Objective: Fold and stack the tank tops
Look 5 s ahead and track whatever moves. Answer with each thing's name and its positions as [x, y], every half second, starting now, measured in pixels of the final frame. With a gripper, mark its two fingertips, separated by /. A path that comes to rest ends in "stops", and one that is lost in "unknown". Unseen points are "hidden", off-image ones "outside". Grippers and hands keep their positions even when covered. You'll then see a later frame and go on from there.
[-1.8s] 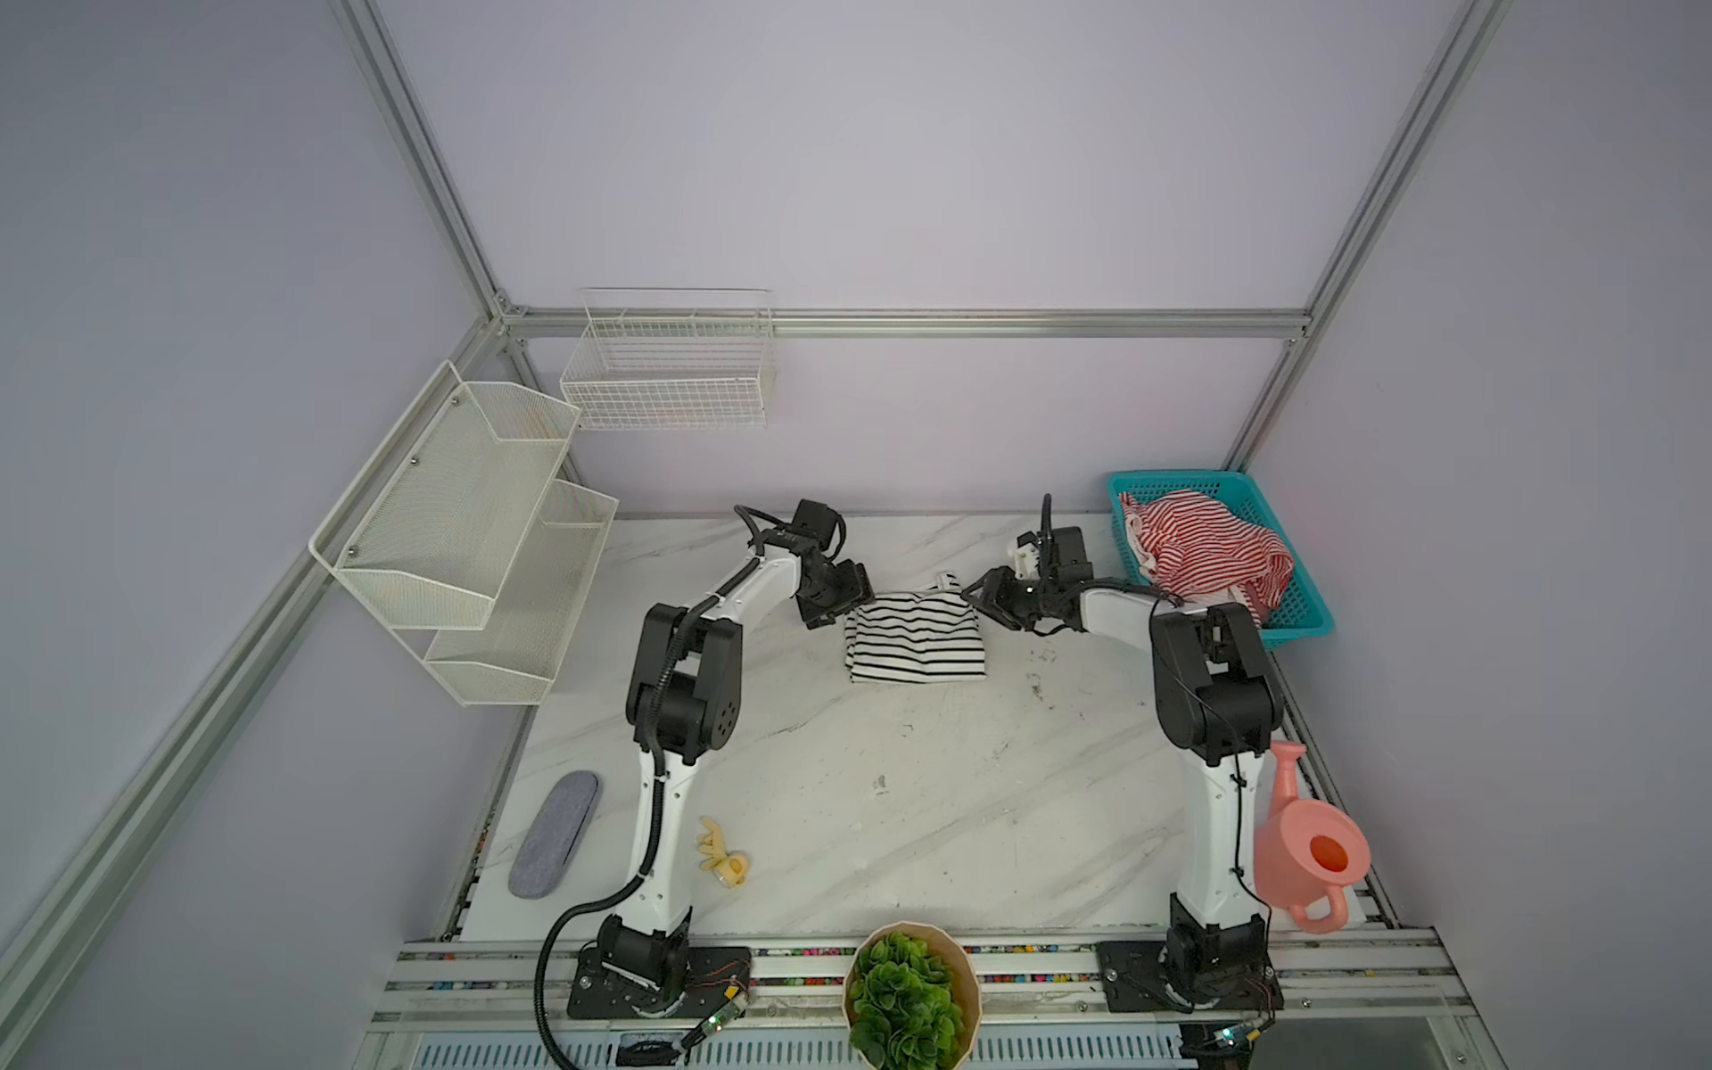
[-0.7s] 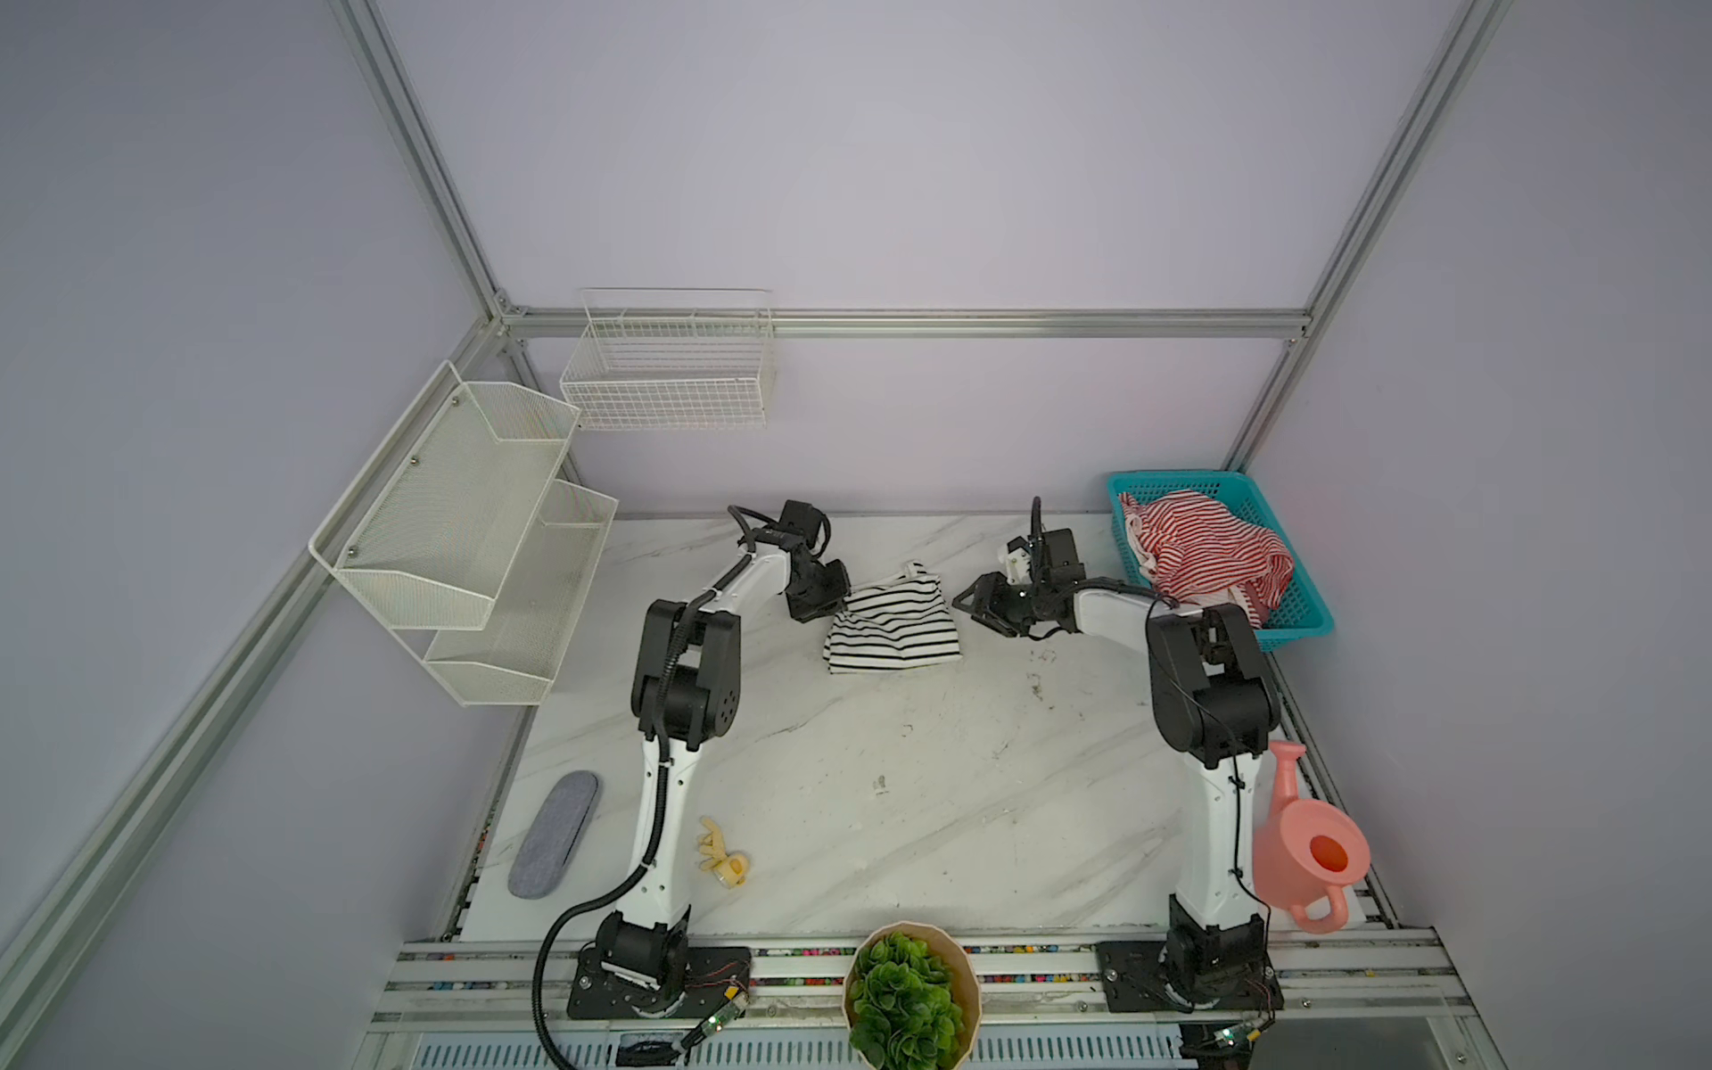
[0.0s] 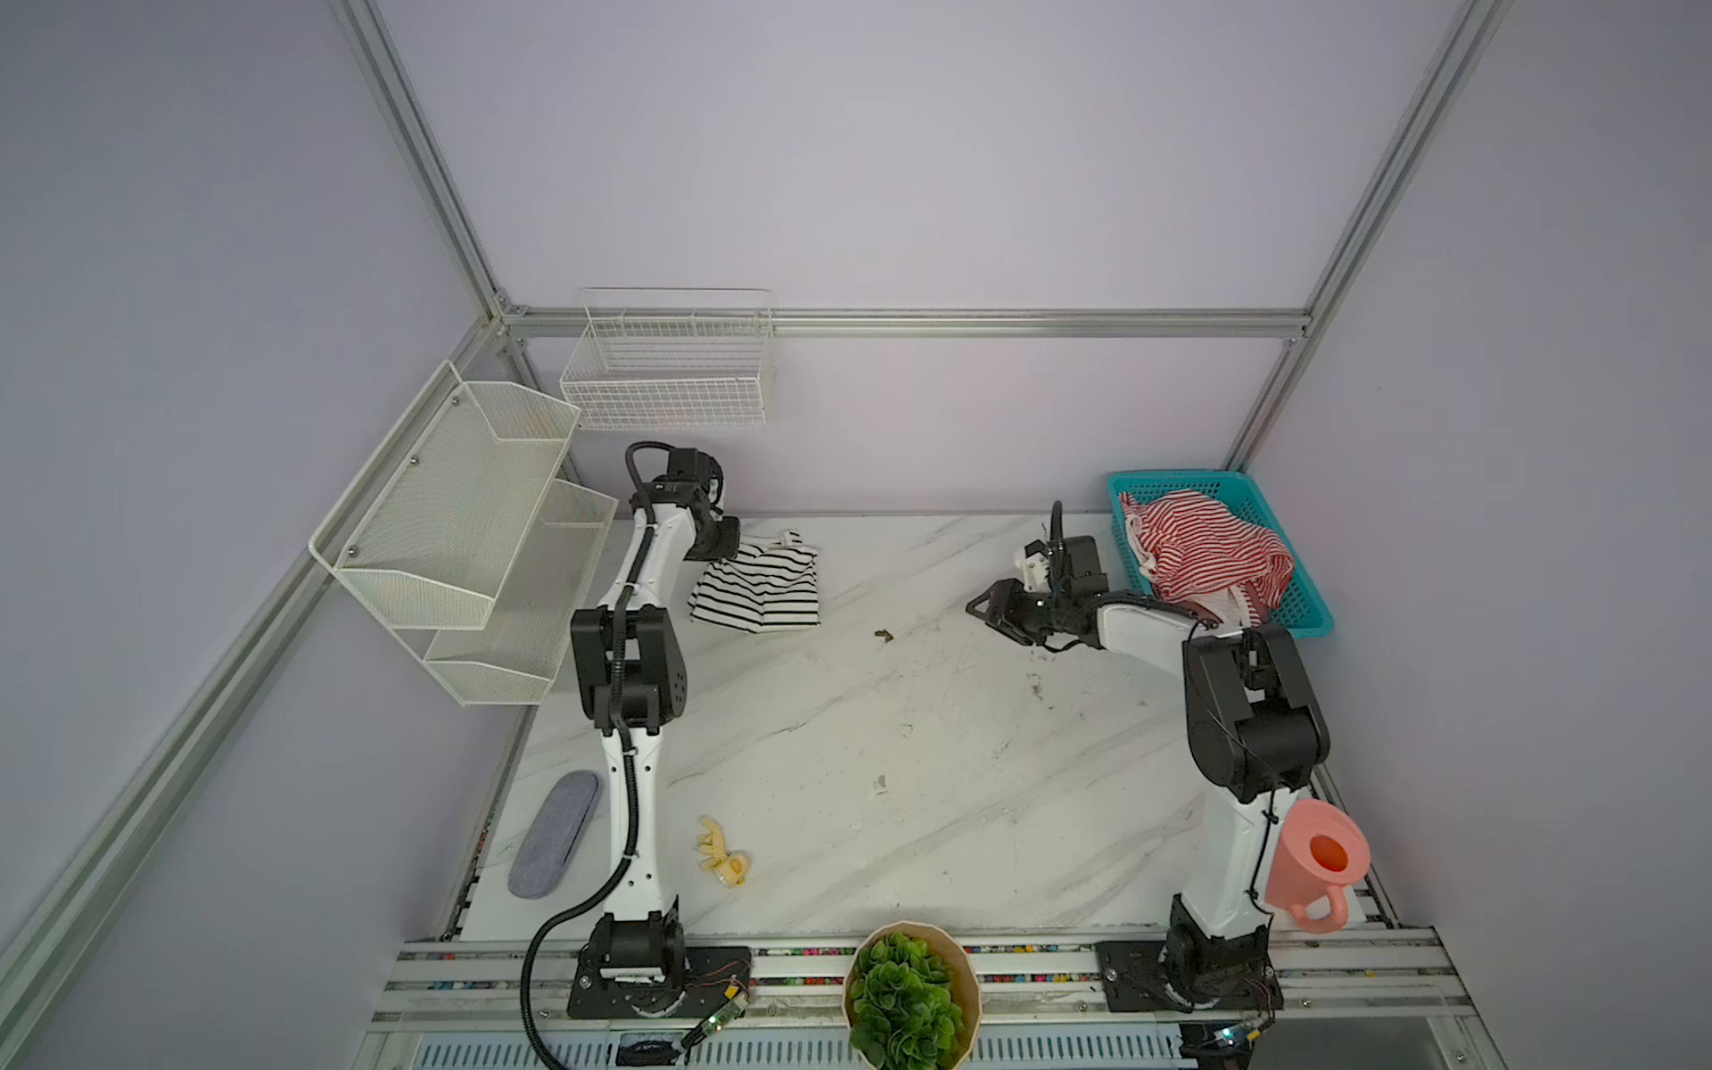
black-and-white striped tank top: [754, 586] [706, 586] [701, 586] [701, 586] [695, 586] [682, 588] [669, 589] [655, 591] stops
robot's left gripper: [720, 552]/[721, 552] [664, 571]/[671, 572] [655, 520]/[692, 522] [699, 569]/[735, 566] [689, 592]/[725, 591] [650, 585]/[687, 591] [657, 576]/[695, 586] [720, 525]/[761, 533] [851, 584]/[886, 581] [871, 582]/[907, 580] [872, 584]/[908, 583]
robot's right gripper: [968, 608]/[986, 621] [971, 608]/[990, 621] [963, 610]/[983, 623] [963, 625]/[982, 637] [965, 634]/[984, 647] [967, 631]/[986, 644] [968, 622]/[988, 634] [1038, 554]/[1060, 570] [1158, 538]/[1182, 559] [1155, 563]/[1167, 575] [1183, 543]/[1184, 544]

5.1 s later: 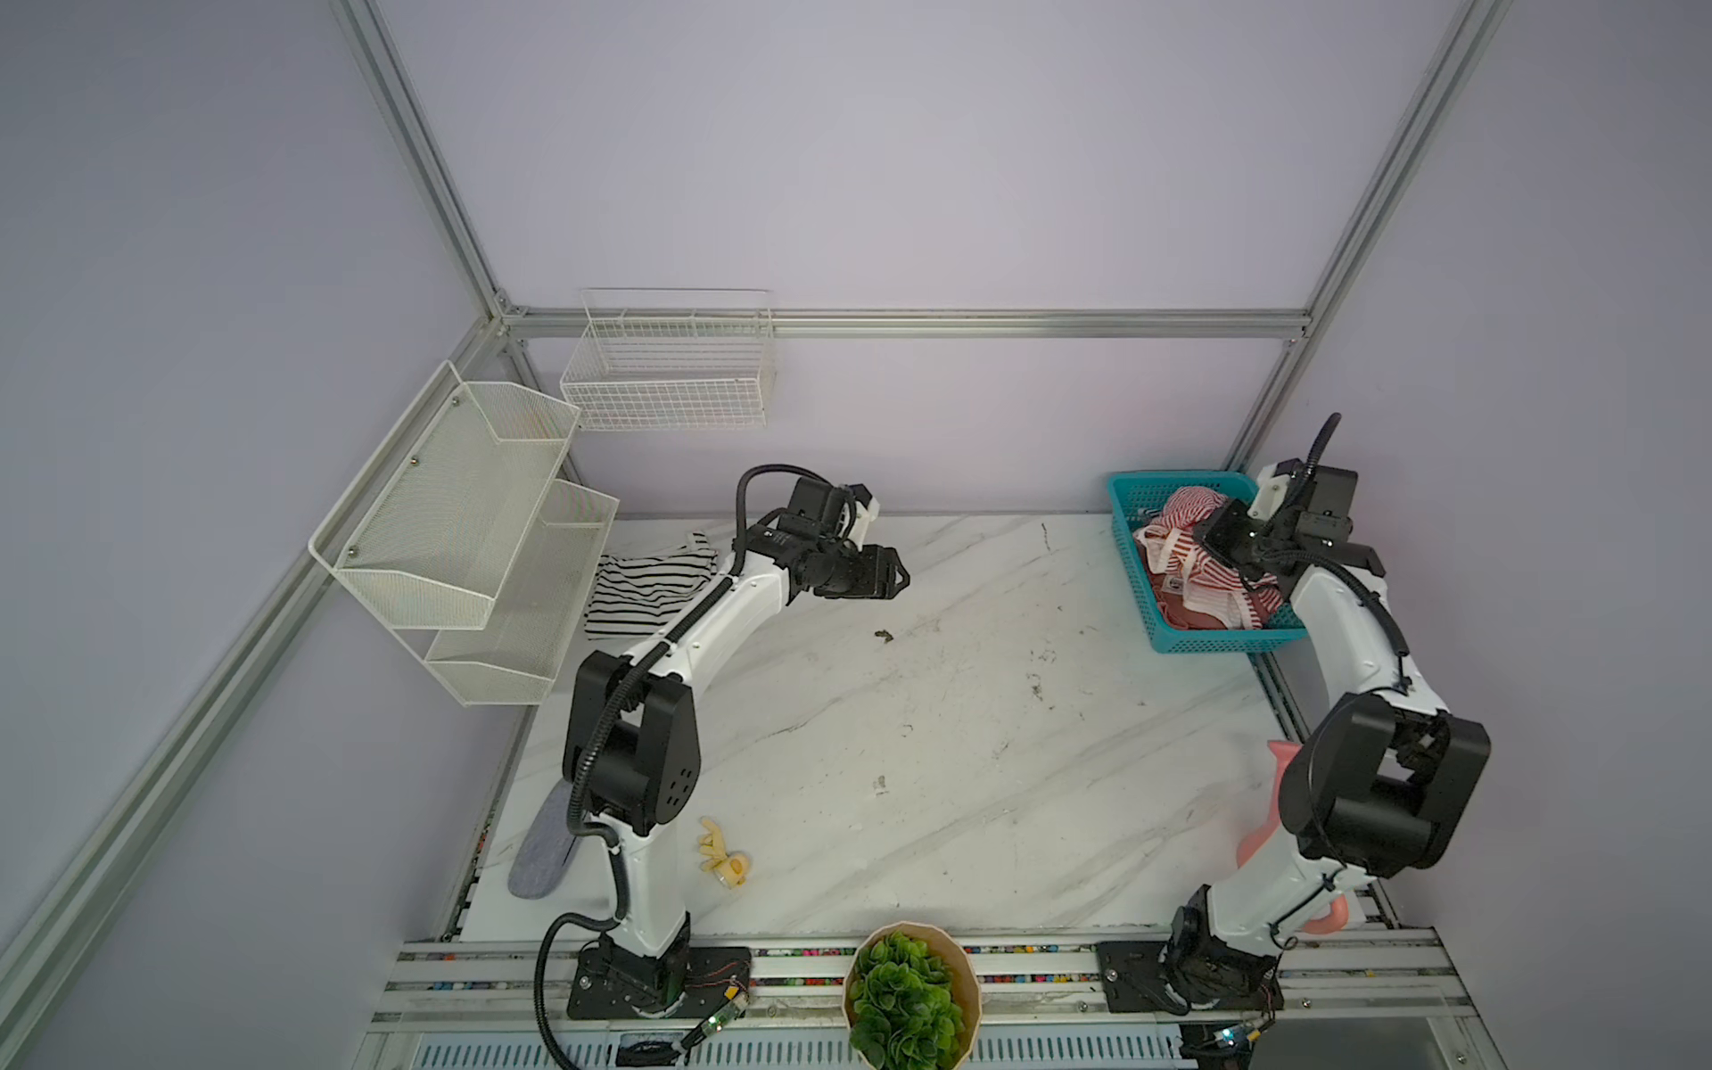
red-and-white striped tank top: [1206, 556] [1166, 532] [1019, 522] [964, 631] [929, 674] stops
robot's left gripper: [871, 581]/[908, 580] [866, 578]/[903, 578] [852, 577]/[891, 577] [841, 581]/[882, 582] [804, 569]/[850, 572] [803, 689]/[844, 689] [801, 720]/[839, 718] [809, 727]/[843, 723] [813, 736]/[844, 731] stops
robot's right gripper: [1195, 526]/[1195, 527] [1185, 409]/[1186, 410] [1092, 392]/[1092, 392] [937, 522]/[938, 522] [874, 616]/[899, 624] [1014, 599]/[1038, 610] [1042, 650]/[1067, 662] [1044, 657]/[1066, 665] [1040, 666]/[1055, 672] stops

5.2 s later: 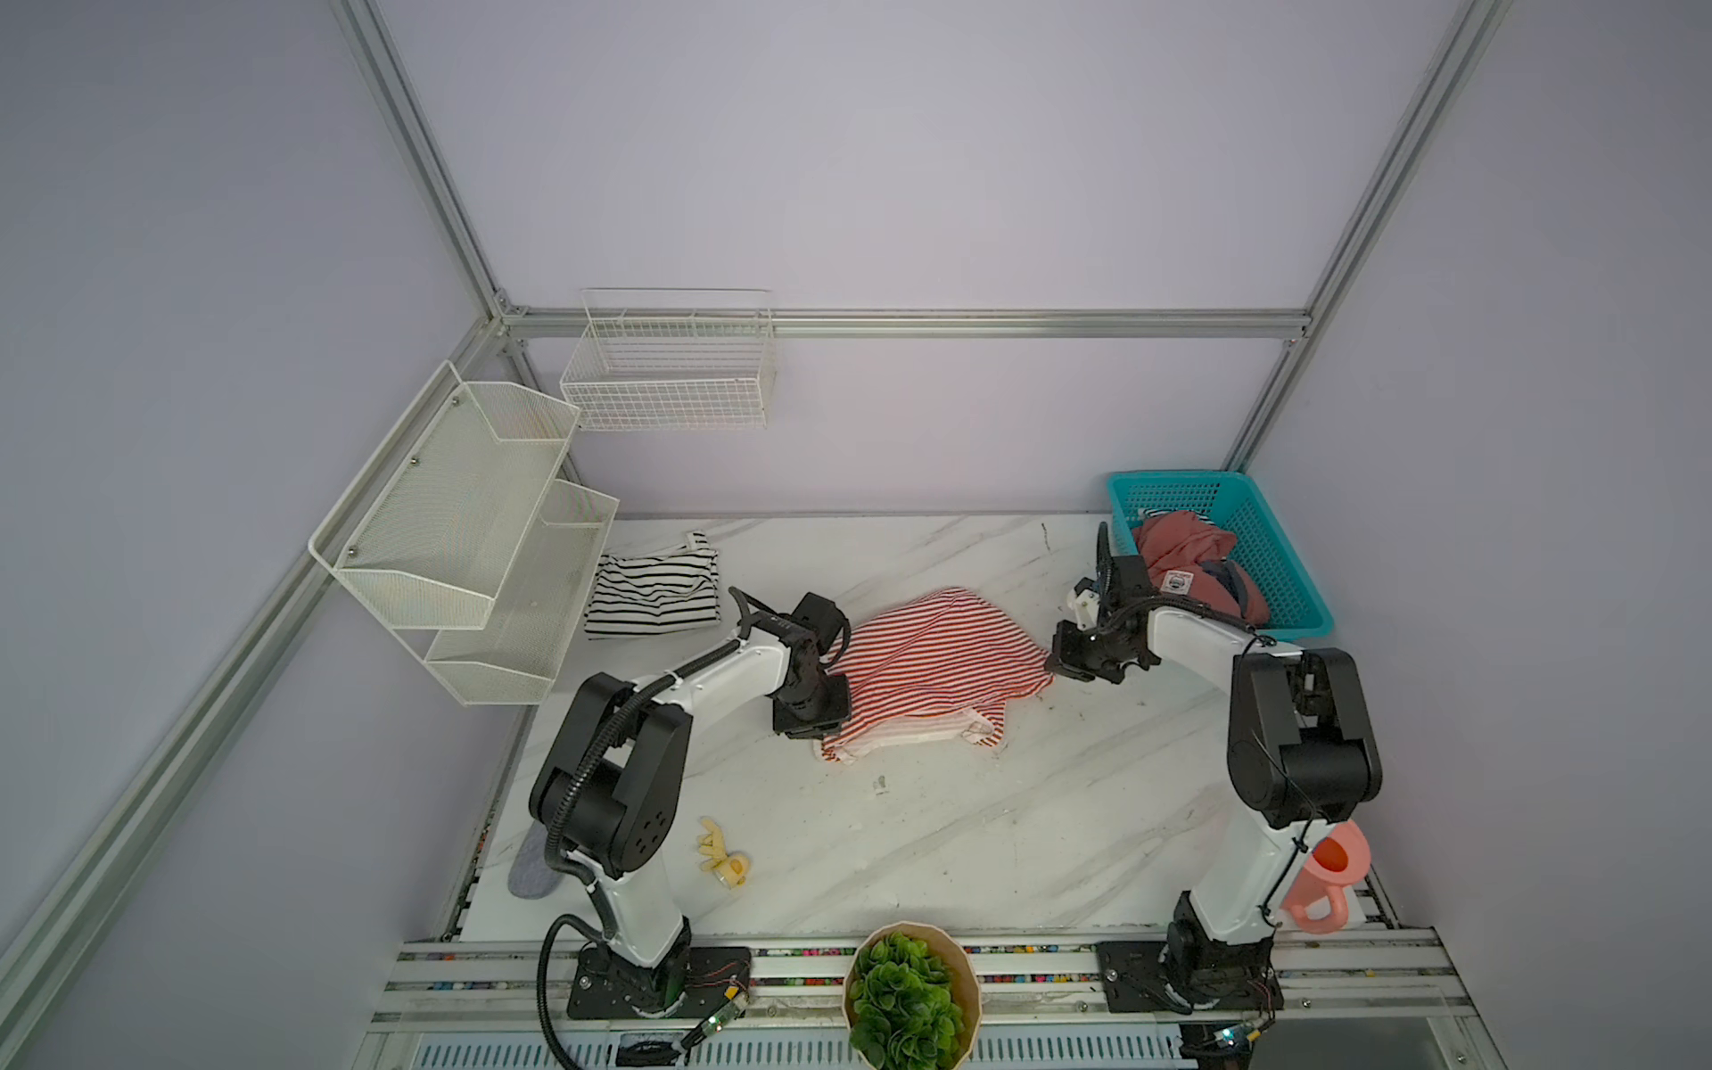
red-and-white striped tank top: [926, 671] [926, 663] [939, 577] [939, 513] [929, 464] [935, 491] [942, 558] [942, 618] [942, 666] stops
robot's left gripper: [826, 736]/[838, 733] [835, 641]/[836, 641] [803, 478]/[804, 478] [785, 429]/[785, 429] [806, 398]/[807, 397] [800, 363]/[801, 363] [839, 688]/[840, 688] [829, 766]/[831, 765] [795, 811]/[813, 801] [830, 642]/[845, 635] [852, 604]/[864, 599]
robot's right gripper: [1047, 666]/[1048, 666] [1050, 590]/[1051, 590] [1109, 441]/[1109, 441] [1135, 423]/[1136, 423] [1061, 394]/[1062, 394] [1094, 383]/[1095, 383] [1058, 649]/[1059, 649] [1071, 722]/[1072, 723] [1085, 746]/[1103, 757] [1055, 709]/[1068, 717] [1024, 719]/[1036, 728]

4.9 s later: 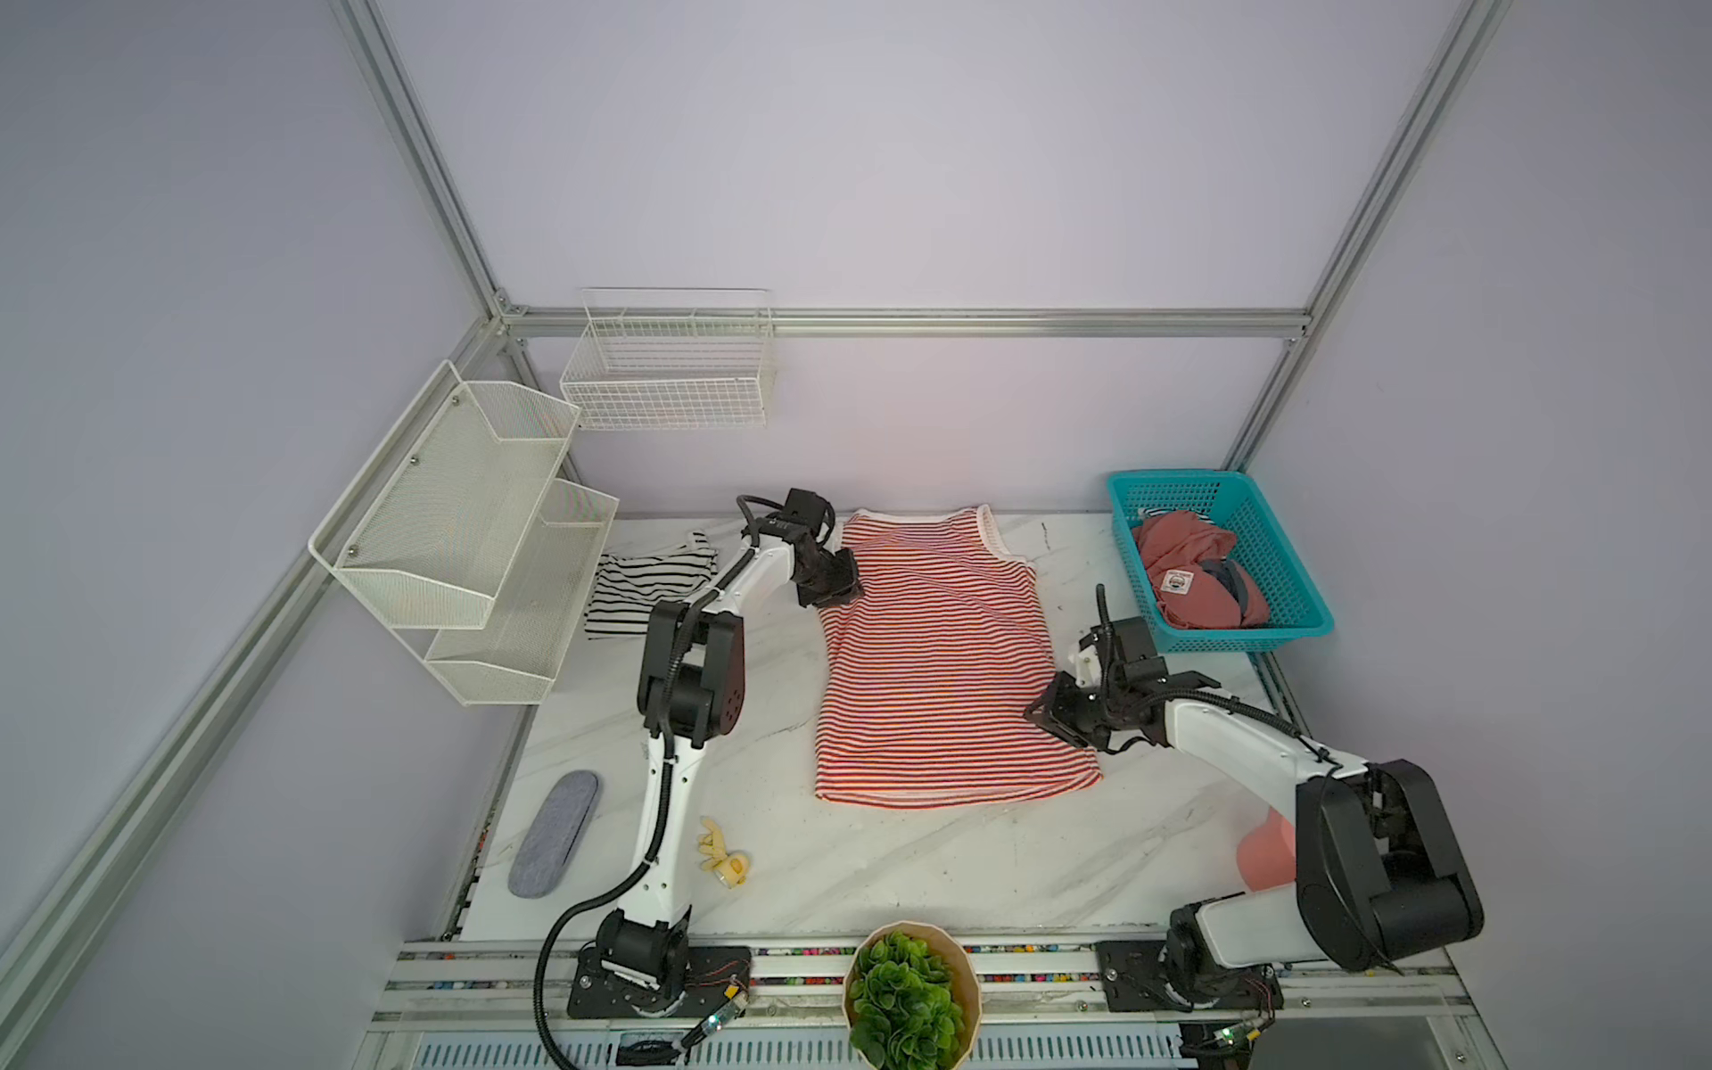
robot's left gripper: [852, 598]/[865, 593] [828, 611]/[840, 606] [822, 688]/[834, 682] [836, 721]/[850, 715] [839, 704]/[857, 696] [809, 715]/[826, 710] [803, 710]/[815, 707] [792, 746]/[804, 742] [784, 748]/[803, 742] [796, 744]/[816, 739] [803, 756]/[823, 751]
robot's right gripper: [1025, 714]/[1037, 723] [1024, 716]/[1034, 723] [1046, 660]/[1057, 666] [1068, 642]/[1081, 648] [1067, 661]/[1081, 669] [1019, 720]/[1036, 730] [1022, 701]/[1037, 709] [1019, 641]/[1032, 648] [1025, 626]/[1044, 634] [1078, 692]/[1079, 693] [1079, 729]/[1097, 738]

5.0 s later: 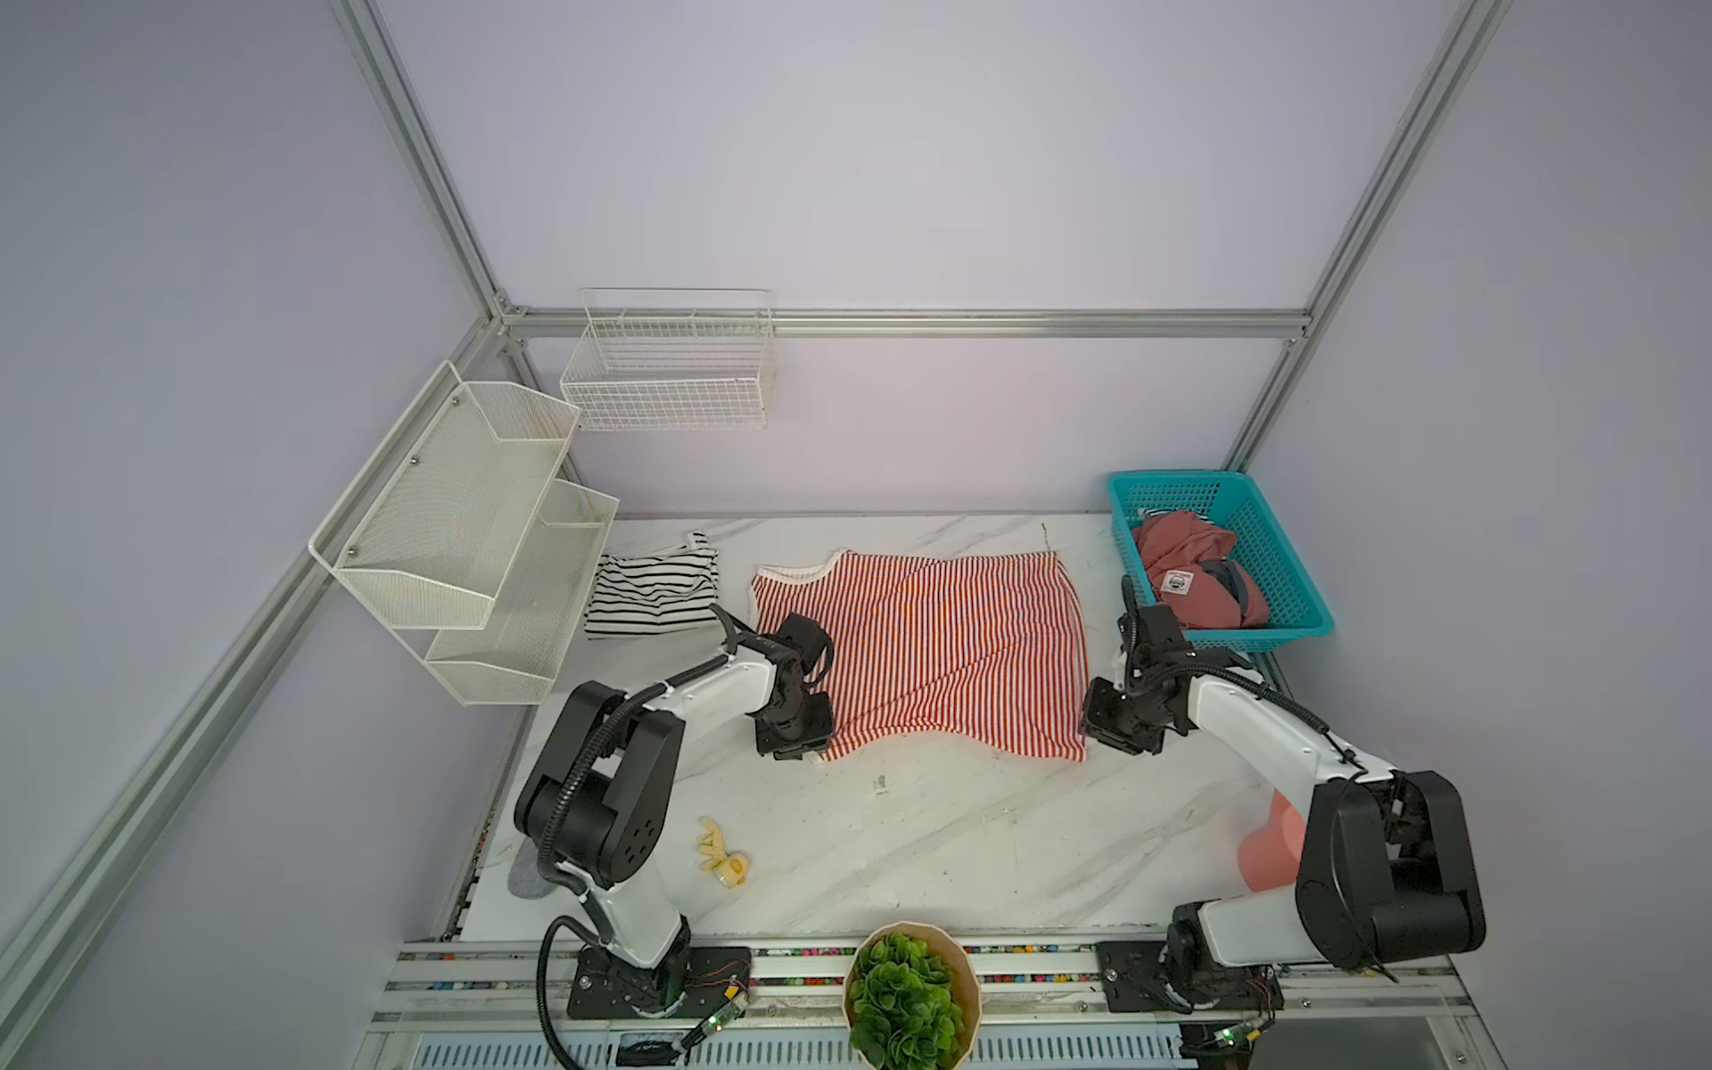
robot's left gripper: [803, 756]/[823, 751] [804, 756]/[826, 750] [817, 755]/[825, 753] [822, 753]/[823, 753] [822, 753]/[822, 753] [821, 754]/[822, 753] [811, 756]/[812, 756] [818, 707]/[818, 707] [821, 674]/[822, 674] [804, 641]/[836, 643] [731, 661]/[759, 663]
robot's right gripper: [1079, 729]/[1097, 738] [1061, 745]/[1082, 755] [1064, 754]/[1076, 759] [1059, 751]/[1082, 762] [1063, 750]/[1088, 762] [1074, 756]/[1076, 757] [1084, 741]/[1084, 741] [1085, 707]/[1085, 707] [1080, 660]/[1081, 660] [1064, 650]/[1079, 657] [1067, 642]/[1085, 651]

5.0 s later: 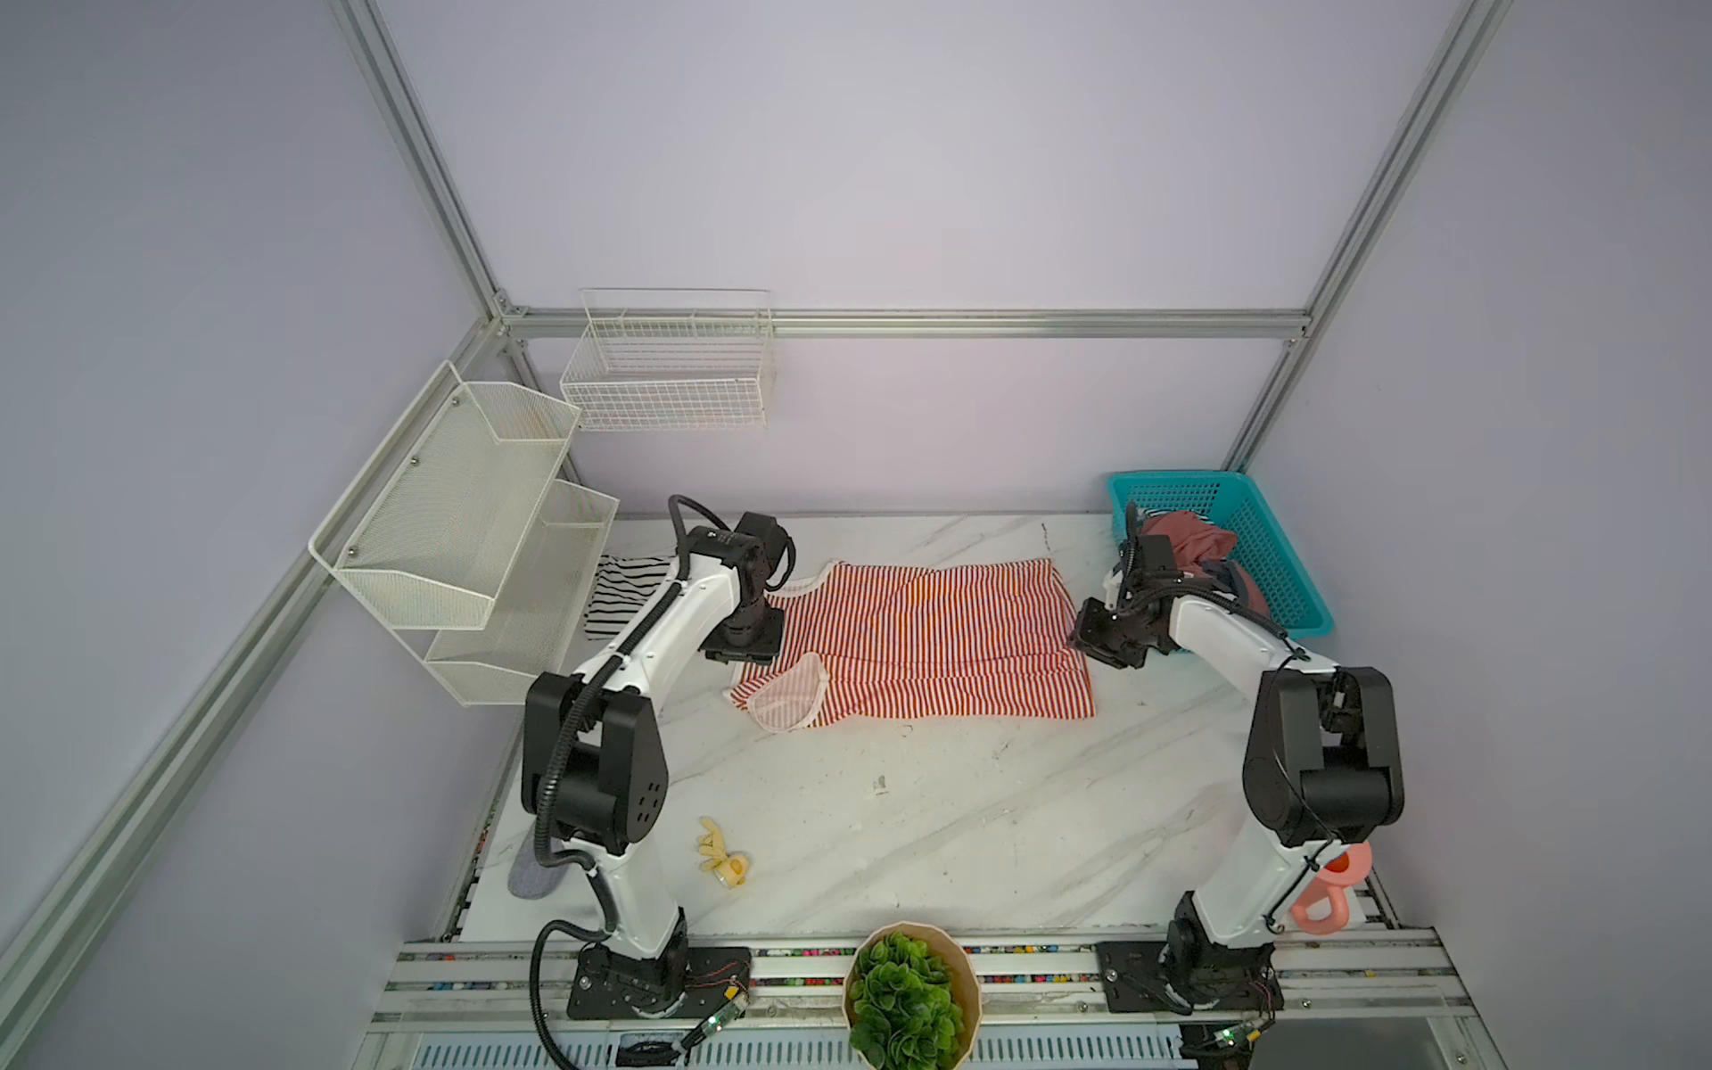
robot's left gripper: [731, 661]/[759, 663] [732, 706]/[761, 708] [743, 704]/[749, 705] [714, 709]/[722, 710] [690, 683]/[731, 688] [786, 653]/[811, 654] [842, 667]/[855, 666] [836, 695]/[849, 693] [839, 656]/[862, 654] [828, 566]/[853, 565] [814, 562]/[838, 559]
robot's right gripper: [1067, 642]/[1085, 651] [1044, 659]/[1062, 667] [1029, 668]/[1046, 676] [1022, 660]/[1039, 668] [1022, 660]/[1039, 668] [1028, 665]/[1043, 672] [1029, 670]/[1044, 677] [1038, 686]/[1053, 693] [1040, 660]/[1062, 671] [1038, 598]/[1061, 609] [1040, 580]/[1059, 590]

